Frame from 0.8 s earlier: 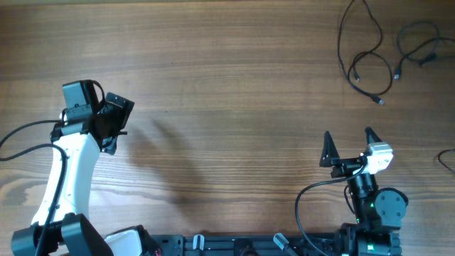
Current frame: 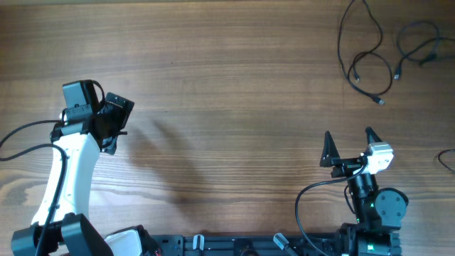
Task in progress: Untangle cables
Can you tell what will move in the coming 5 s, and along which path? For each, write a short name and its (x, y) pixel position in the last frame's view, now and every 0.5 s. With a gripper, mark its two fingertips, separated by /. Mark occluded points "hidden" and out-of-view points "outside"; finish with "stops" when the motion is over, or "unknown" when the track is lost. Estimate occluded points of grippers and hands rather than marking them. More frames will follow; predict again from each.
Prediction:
robot's left gripper: (114, 137)/(128, 105) (114, 137)/(128, 105) (114, 137)/(128, 105) (114, 137)/(128, 105) (114, 136)/(127, 105) (89, 121)/(101, 88) (89, 184)/(114, 168) (106, 140)/(143, 137) (127, 135)/(163, 137) (136, 133)/(173, 140) (136, 133)/(173, 140)

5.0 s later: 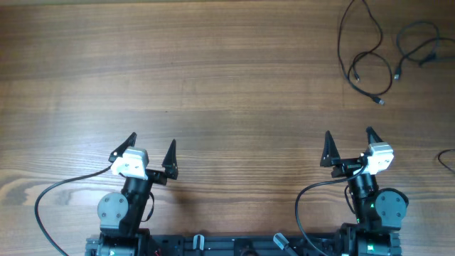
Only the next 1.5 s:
robot's left gripper: (136, 133)/(173, 140) (123, 134)/(161, 137) (130, 134)/(167, 138) (130, 134)/(167, 138)

